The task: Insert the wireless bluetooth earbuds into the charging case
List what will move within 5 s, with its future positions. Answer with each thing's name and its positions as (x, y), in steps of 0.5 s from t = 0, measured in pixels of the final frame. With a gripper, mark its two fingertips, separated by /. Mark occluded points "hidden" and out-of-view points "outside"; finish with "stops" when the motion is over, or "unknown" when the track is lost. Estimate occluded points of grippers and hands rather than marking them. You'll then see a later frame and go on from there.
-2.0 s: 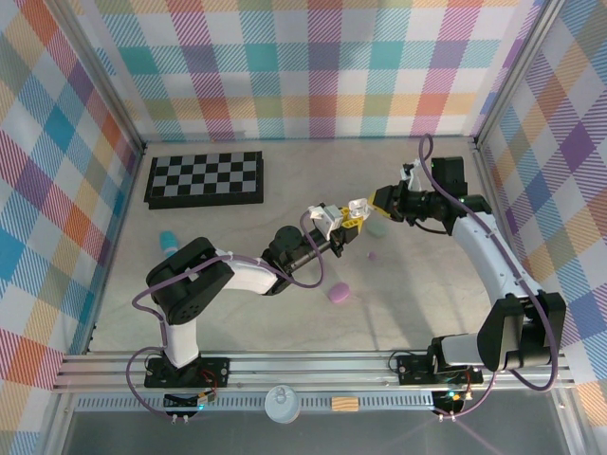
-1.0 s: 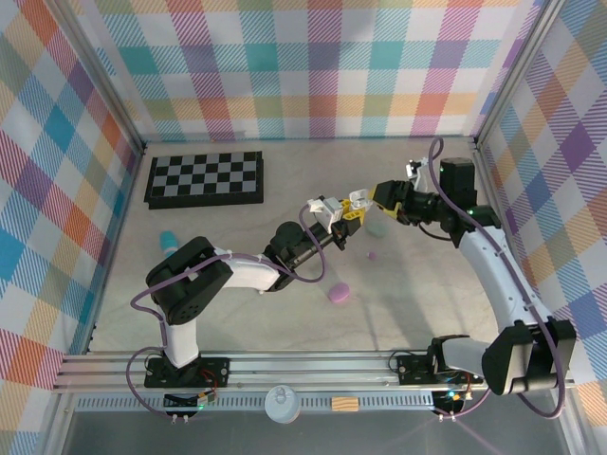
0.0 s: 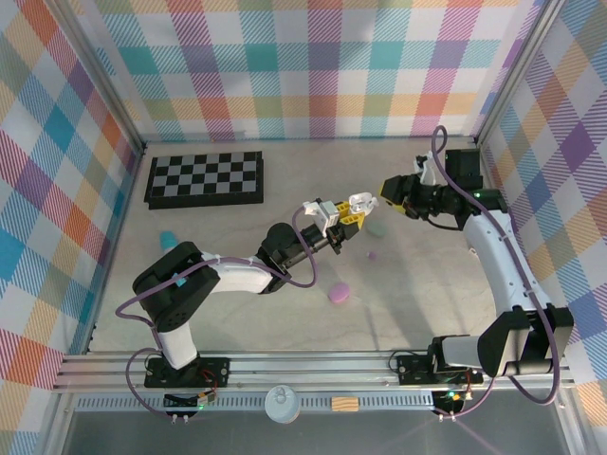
robot's right gripper: (379, 193)/(387, 201) (377, 197)/(385, 204) (376, 199)/(384, 206) (375, 200)/(382, 208) (373, 202)/(380, 210) (370, 204)/(377, 211) (370, 204)/(378, 212) (374, 206)/(383, 213) (380, 205)/(390, 212) (372, 195)/(382, 203) (368, 199)/(378, 208)

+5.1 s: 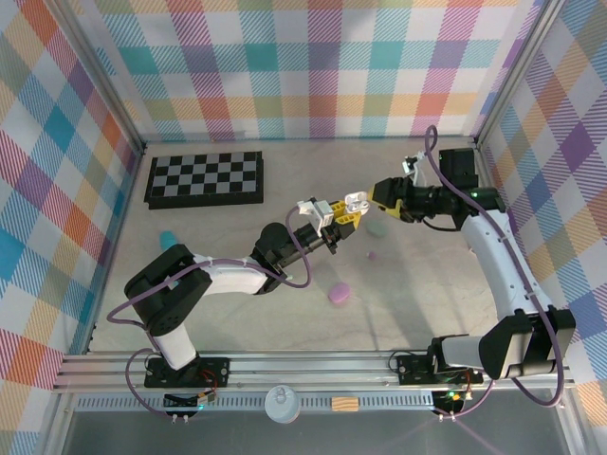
white earbud charging case: (357, 202) (356, 207) (352, 206) (342, 213) (331, 220) (322, 236) (320, 234) (319, 233) (325, 218) (332, 202) (335, 195)
robot's left gripper: (354, 206)/(358, 211) (353, 213)/(357, 219) (350, 210)/(354, 215) (336, 210)/(340, 216) (334, 218)/(336, 224) (321, 233)/(321, 240) (321, 235)/(321, 241) (320, 233)/(320, 240) (320, 225)/(321, 246) (292, 218)/(307, 255) (282, 227)/(302, 260)
robot's right gripper: (368, 197)/(379, 206) (357, 186)/(370, 195) (358, 201)/(374, 208) (370, 194)/(389, 194) (350, 203)/(367, 196) (334, 244)/(336, 219) (324, 245)/(323, 232) (324, 243)/(323, 235) (324, 241)/(324, 234) (331, 216)/(333, 211) (335, 197)/(339, 197)

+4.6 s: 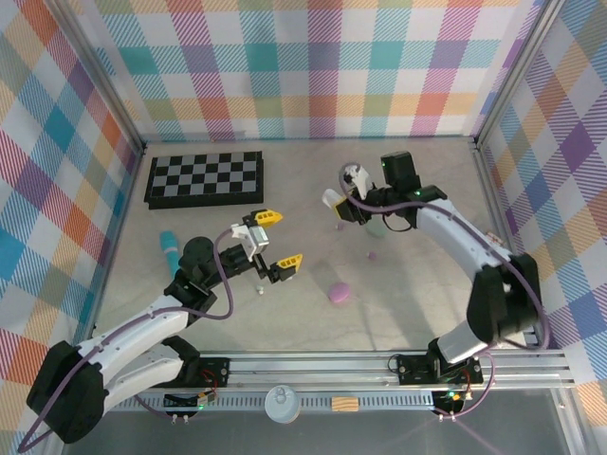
white earbud charging case: (333, 199) (335, 194) (338, 189) stops
mint green earbud charging case: (377, 228) (377, 228) (377, 228) hidden hidden hidden hidden hidden hidden hidden (331, 252)
robot's left gripper: (283, 218)/(301, 254) (283, 229)/(302, 262) (287, 233)/(305, 265) (295, 232)/(311, 265) (302, 231)/(316, 265) (301, 231)/(315, 265) (301, 232)/(315, 266) (300, 231)/(315, 264) (303, 222)/(319, 254) (312, 229)/(321, 261) (318, 238)/(322, 260)
robot's right gripper: (334, 209)/(336, 205) (334, 194)/(338, 195) (333, 188)/(342, 192) (350, 193)/(373, 184) (370, 235)/(383, 217) (374, 235)/(384, 221) (376, 237)/(384, 227) (377, 232)/(383, 225) (357, 226)/(362, 217) (344, 246)/(346, 235) (335, 263)/(335, 251)

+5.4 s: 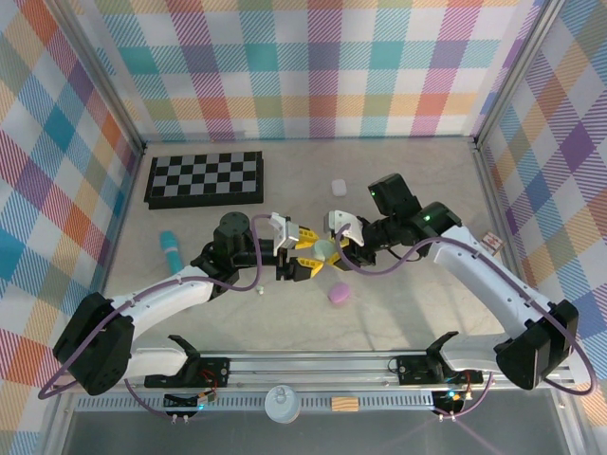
robot's right gripper: (329, 262)/(328, 249) (327, 262)/(326, 249) (326, 261)/(325, 249) (326, 260)/(325, 248) (326, 262)/(325, 250) (326, 263)/(326, 251) (326, 263)/(326, 251) (326, 262)/(325, 245) (329, 259)/(329, 238) (331, 254)/(331, 233) (330, 241)/(336, 212)

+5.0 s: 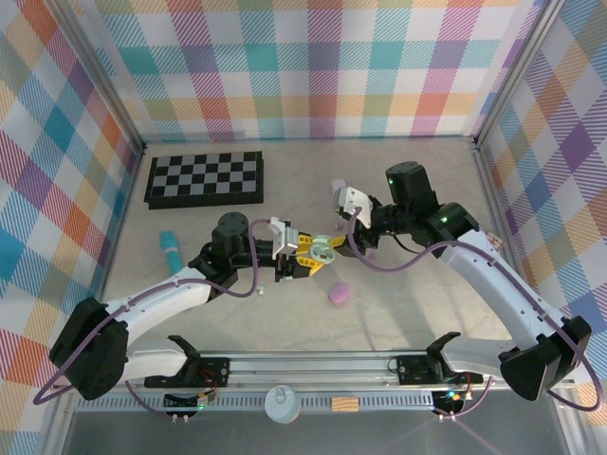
mint green earbud charging case: (322, 250) (322, 249) (317, 247) (316, 244) (318, 246) (317, 246) (315, 243) stops
robot's left gripper: (322, 250)/(322, 263) (321, 249)/(322, 261) (315, 244)/(317, 256) stops
robot's right gripper: (330, 241)/(336, 212) (336, 247)/(341, 210) (357, 203)/(378, 179) (361, 207)/(382, 188) (332, 257)/(333, 222) (321, 254)/(322, 221) (325, 248)/(328, 216) (327, 233)/(335, 202) (328, 237)/(334, 203) (325, 235)/(327, 216) (323, 232)/(324, 230)

